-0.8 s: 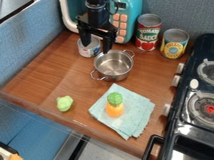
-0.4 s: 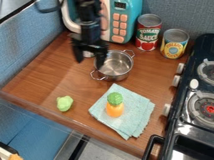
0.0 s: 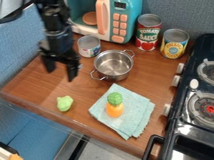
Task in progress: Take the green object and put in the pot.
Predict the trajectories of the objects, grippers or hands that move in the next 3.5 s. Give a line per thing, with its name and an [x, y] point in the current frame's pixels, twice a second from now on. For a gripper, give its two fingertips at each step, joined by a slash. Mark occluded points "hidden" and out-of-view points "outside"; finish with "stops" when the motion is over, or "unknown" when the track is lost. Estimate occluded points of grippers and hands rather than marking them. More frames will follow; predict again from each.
light green toy vegetable: [65, 103] [65, 103] [64, 102] [62, 100] [60, 98] [99, 68] [116, 65] [119, 68]
black robot gripper: [50, 72]/[71, 82] [47, 89]/[67, 99] [47, 99]/[66, 108] [49, 98]/[67, 106] [51, 97]/[69, 105] [89, 69]/[107, 76] [107, 66]/[123, 73] [108, 67]/[125, 74]

